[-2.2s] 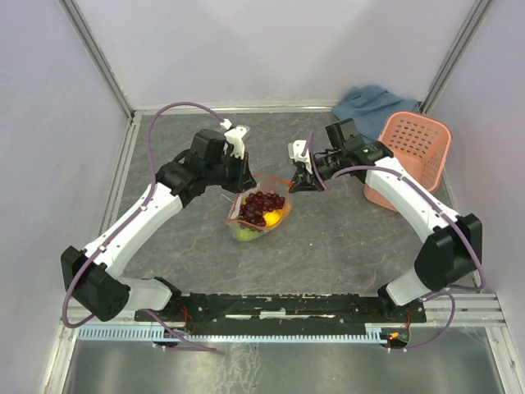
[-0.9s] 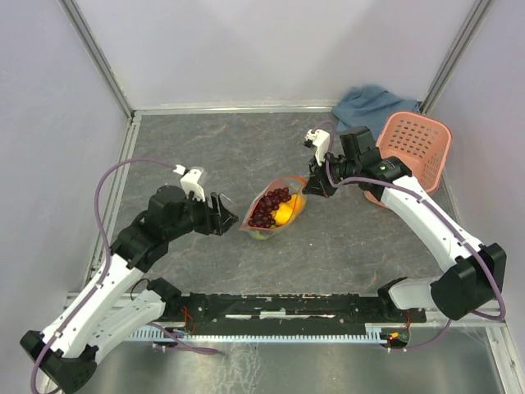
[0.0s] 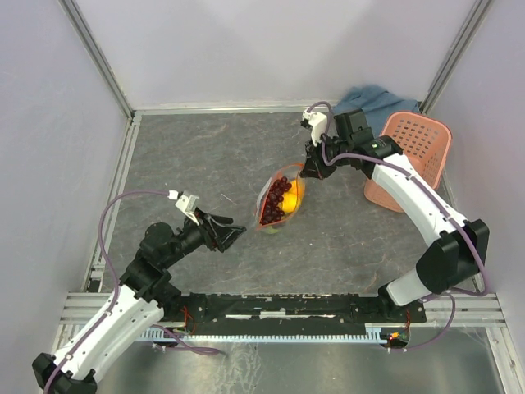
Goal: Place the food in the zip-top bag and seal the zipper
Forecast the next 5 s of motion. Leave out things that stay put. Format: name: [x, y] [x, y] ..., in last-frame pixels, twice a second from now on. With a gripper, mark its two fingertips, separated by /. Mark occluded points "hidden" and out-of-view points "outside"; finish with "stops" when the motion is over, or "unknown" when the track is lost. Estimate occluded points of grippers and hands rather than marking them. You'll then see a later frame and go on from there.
clear zip-top bag with orange zipper: [280, 197] [283, 194] [285, 193] [287, 197] [283, 203] [273, 209] [263, 215] [260, 212] [258, 210] [259, 203] [269, 207]
dark red grapes: [274, 200] [280, 198] [284, 196] [281, 198] [276, 201] [266, 205] [256, 210] [252, 208] [249, 206] [252, 198] [261, 204]
yellow lemon: [287, 202] [292, 198] [295, 196] [295, 202] [290, 209] [279, 217] [267, 225] [264, 223] [260, 221] [263, 214] [277, 210]
orange mango: [294, 191] [298, 186] [299, 182] [302, 193] [300, 206] [291, 217] [283, 229] [280, 227] [277, 225] [280, 219] [294, 204]
bumpy green fruit: [272, 223] hidden hidden hidden [269, 229] [256, 230] [243, 231] [240, 227] [238, 224] [240, 219] [256, 224]
robot's left gripper: [234, 219]/[245, 227] [247, 218]/[259, 227] [264, 223]/[277, 239] [271, 222]/[273, 224] [249, 207]/[249, 207] [231, 207]/[231, 207] [228, 207]/[228, 207] [220, 197]/[220, 197] [222, 196]/[222, 196] [209, 191]/[215, 191] [234, 173]/[253, 181]
robot's right gripper: [302, 173]/[302, 173] [306, 168]/[306, 168] [308, 168]/[308, 168] [310, 167]/[310, 167] [318, 180]/[318, 180] [308, 205]/[312, 199] [302, 207]/[306, 196] [300, 204]/[302, 196] [297, 202]/[297, 202] [298, 192]/[298, 192] [300, 187]/[300, 187]

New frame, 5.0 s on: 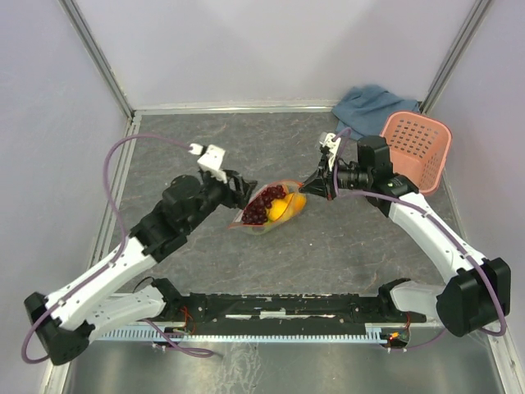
orange mango: [294, 204] [294, 204] [295, 204] [295, 205] [294, 205] [293, 207] [293, 209] [294, 209] [295, 212] [297, 214] [299, 215]
robot's left gripper: [237, 172]/[257, 181] [280, 181]/[297, 200] [284, 182]/[299, 203] [287, 187]/[294, 198] [291, 194]/[291, 194] [287, 195]/[287, 195] [286, 198]/[286, 198] [286, 199]/[286, 199] [285, 199]/[286, 201] [282, 181]/[290, 197] [298, 185]/[303, 198]
robot's right gripper: [300, 187]/[300, 187] [302, 188]/[302, 188] [302, 188]/[302, 188] [302, 190]/[302, 190] [303, 194]/[304, 191] [301, 203]/[305, 192] [296, 197]/[298, 185] [292, 194]/[292, 186] [292, 193]/[292, 193] [295, 197]/[295, 197] [297, 197]/[297, 197]

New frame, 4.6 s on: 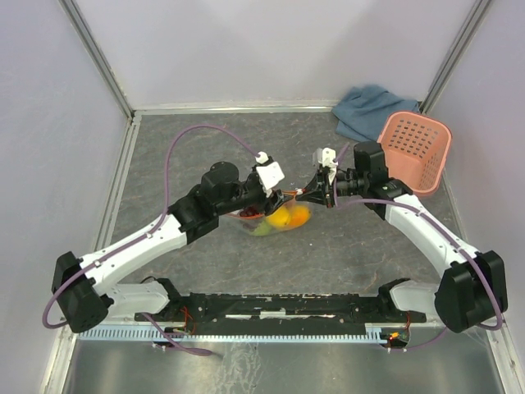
clear zip-top bag with orange zipper: [272, 211] [275, 212] [277, 213] [280, 212] [281, 212] [281, 212] [284, 214] [289, 212] [295, 206] [300, 201] [292, 201]
dark red grapes: [258, 208] [260, 209] [262, 209] [263, 213] [265, 214] [266, 215] [270, 215] [272, 212] [279, 207] [284, 205] [278, 207]
yellow lemon: [278, 216] [281, 216] [282, 216] [285, 215] [287, 214] [288, 215] [291, 218] [293, 214] [302, 209] [308, 202] [301, 201]
orange mango: [297, 215] [299, 215] [301, 215] [304, 219] [306, 218] [307, 218] [311, 222] [310, 219] [316, 215] [320, 209] [311, 202]
bumpy green fruit: [263, 227] [266, 228] [268, 228] [270, 227] [272, 227] [273, 227] [277, 234] [277, 232] [283, 228] [289, 221] [281, 220]
robot's left gripper: [285, 180]/[293, 196] [301, 186]/[304, 196] [302, 191]/[302, 191] [292, 193]/[292, 193] [288, 195]/[288, 195] [290, 197]/[290, 197] [282, 192]/[282, 193] [267, 198]/[267, 198] [260, 199]/[261, 199] [258, 199]/[258, 199] [257, 205]/[257, 206]
robot's right gripper: [296, 197]/[296, 197] [297, 197]/[297, 197] [298, 196]/[298, 196] [299, 195]/[299, 195] [300, 197]/[301, 190] [294, 197]/[294, 196] [298, 189]/[298, 189] [311, 185]/[311, 185] [325, 179]/[325, 179] [336, 174]/[336, 174] [327, 170]/[327, 170]

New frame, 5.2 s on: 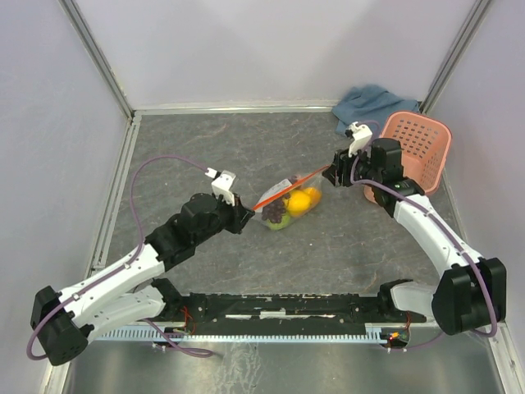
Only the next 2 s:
robot's left gripper: [252, 210]/[252, 210] [242, 216]/[245, 216] [218, 208]/[233, 211] [164, 208]/[181, 208] [163, 217]/[183, 213]
robot's right gripper: [323, 173]/[334, 168] [337, 175]/[362, 168] [389, 196]/[417, 199] [411, 211]/[442, 219] [408, 213]/[440, 222]

